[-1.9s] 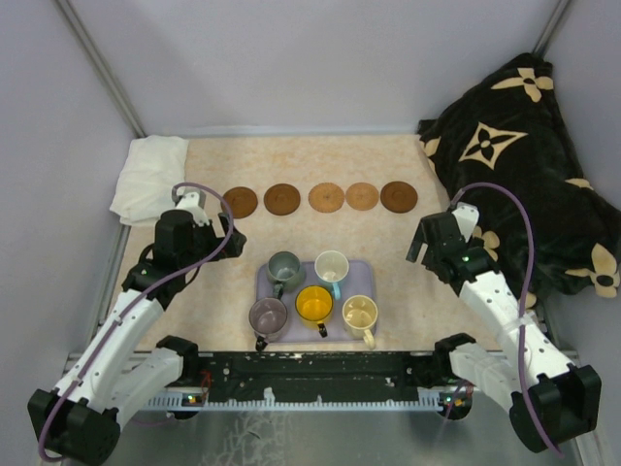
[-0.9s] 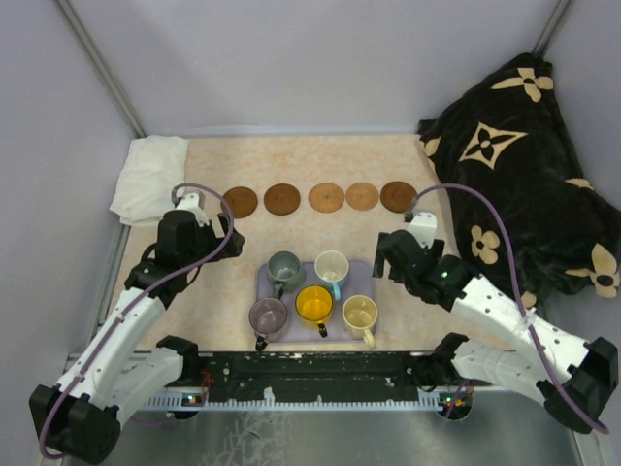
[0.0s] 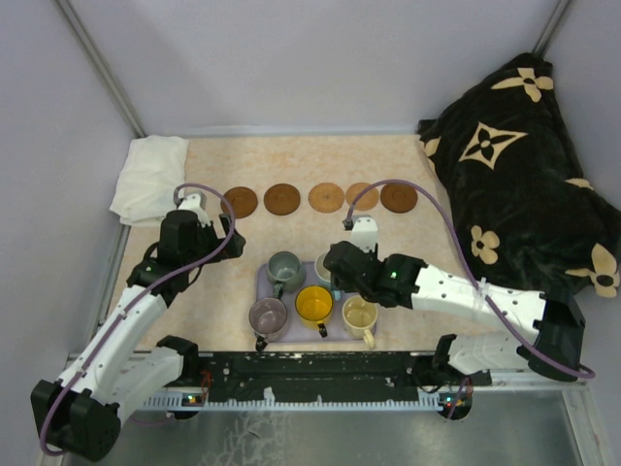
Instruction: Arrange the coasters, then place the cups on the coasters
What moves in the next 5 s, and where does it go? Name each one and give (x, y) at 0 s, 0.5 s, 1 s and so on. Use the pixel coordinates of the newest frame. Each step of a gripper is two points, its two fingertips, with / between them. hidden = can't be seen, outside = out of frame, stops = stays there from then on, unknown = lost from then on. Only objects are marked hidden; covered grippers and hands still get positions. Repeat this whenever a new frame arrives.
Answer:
light blue mug: (332, 271) (332, 271) hidden hidden (333, 271) hidden (338, 269) (341, 266) (345, 263) hidden (399, 178)
robot's right gripper: (334, 274)/(354, 273) (329, 283)/(348, 281) (328, 287)/(347, 285) (326, 283)/(343, 282) (333, 281)/(351, 280) (336, 287)/(352, 286) (334, 287)/(348, 286) (341, 286)/(344, 286) (351, 279)/(354, 279) (375, 236)/(378, 236) (390, 200)/(394, 201)

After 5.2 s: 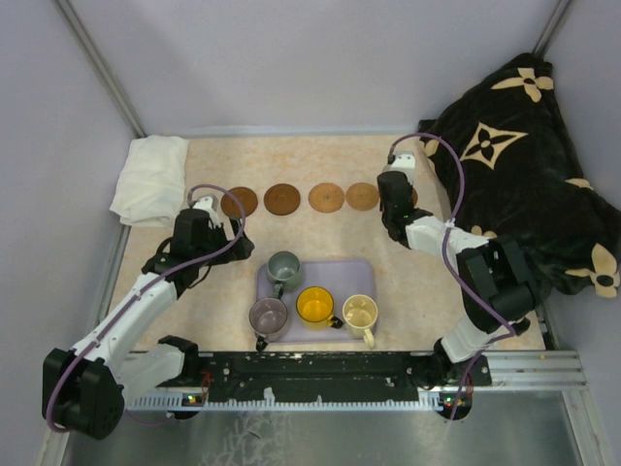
robot's right gripper: (393, 194)/(397, 195) (395, 185)/(399, 185) (397, 195)/(401, 195) (401, 196)/(404, 196) (402, 197)/(406, 197) (401, 197)/(405, 197) (396, 190)/(408, 191) (393, 192)/(413, 194) (399, 198)/(415, 200) stops

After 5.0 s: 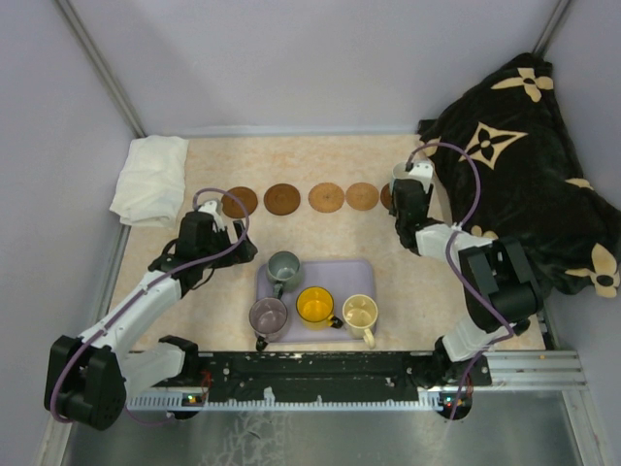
cream mug: (360, 317) (360, 317) (360, 317) (360, 317) (360, 317) (360, 317) (360, 317) (360, 311) (361, 303) (359, 284) (366, 203)
robot's right gripper: (402, 200)/(417, 202) (399, 202)/(416, 205) (372, 263)/(388, 264) (379, 303)/(397, 301) (370, 325)/(391, 318) (361, 336)/(382, 327) (362, 341)/(381, 332) (363, 336)/(373, 331) (366, 331)/(370, 329) (365, 300)/(369, 299) (369, 237)/(373, 237)

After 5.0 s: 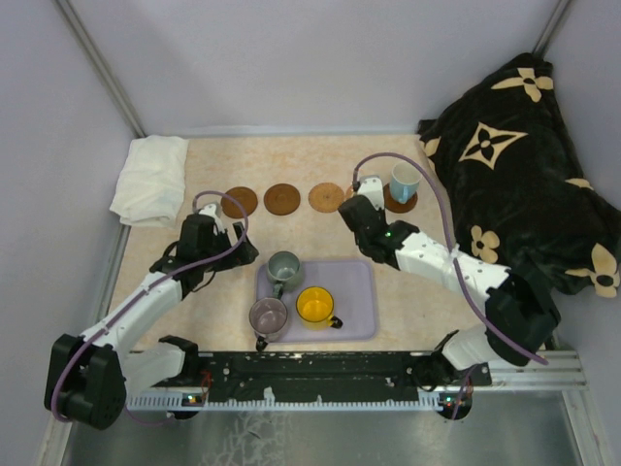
cream mug: (366, 203) (363, 179) stops
robot's right gripper: (367, 229)/(371, 228) (364, 205)/(367, 204) (364, 201)/(368, 201) (363, 203)/(366, 203) (363, 204)/(367, 203) (365, 203)/(368, 203) (364, 204)/(368, 203) (365, 205)/(368, 205) (363, 205)/(370, 205) (362, 205)/(372, 204) (362, 190)/(383, 190)

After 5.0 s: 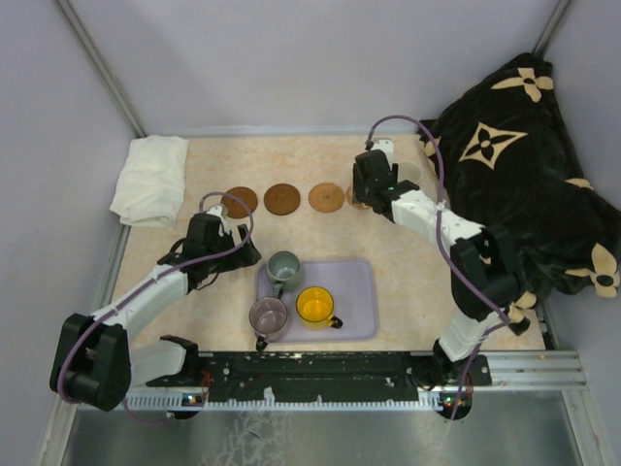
yellow mug with black handle: (316, 308) (316, 308) (316, 308) (316, 308) (316, 307) (318, 304) (323, 295) (341, 239) (324, 194) (322, 181) (329, 179)
robot's right gripper: (361, 193)/(381, 193) (358, 221)/(380, 220) (338, 299)/(359, 293) (334, 318)/(351, 310) (326, 326)/(343, 316) (326, 325)/(334, 320) (338, 319)/(341, 317) (352, 271)/(356, 270) (323, 214)/(326, 213) (321, 199)/(325, 199) (326, 195)/(329, 195)

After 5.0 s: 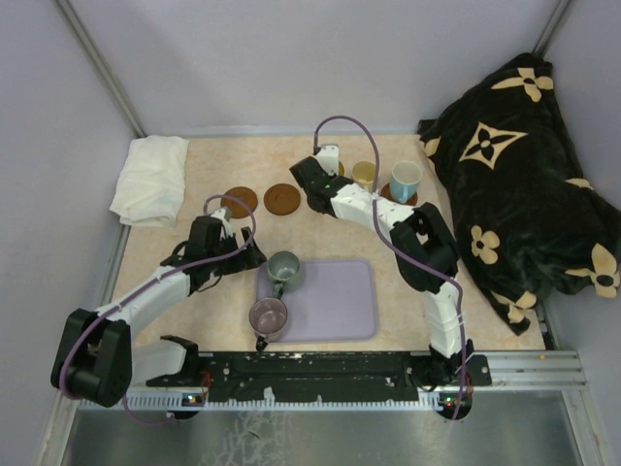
robot's left gripper: (239, 265)/(265, 259) (239, 265)/(265, 259) (239, 265)/(265, 259) (239, 265)/(265, 259) (239, 265)/(265, 259) (238, 266)/(265, 259) (236, 265)/(263, 259) (239, 253)/(268, 251) (257, 272)/(286, 274) (263, 285)/(291, 289) (271, 291)/(285, 293)
robot's right gripper: (326, 196)/(329, 196) (327, 201)/(330, 201) (326, 206)/(330, 206) (326, 206)/(329, 206) (322, 205)/(327, 204) (314, 203)/(333, 202) (318, 208)/(340, 207) (328, 198)/(355, 199) (355, 208)/(383, 212) (366, 220)/(394, 224) (369, 226)/(398, 231)

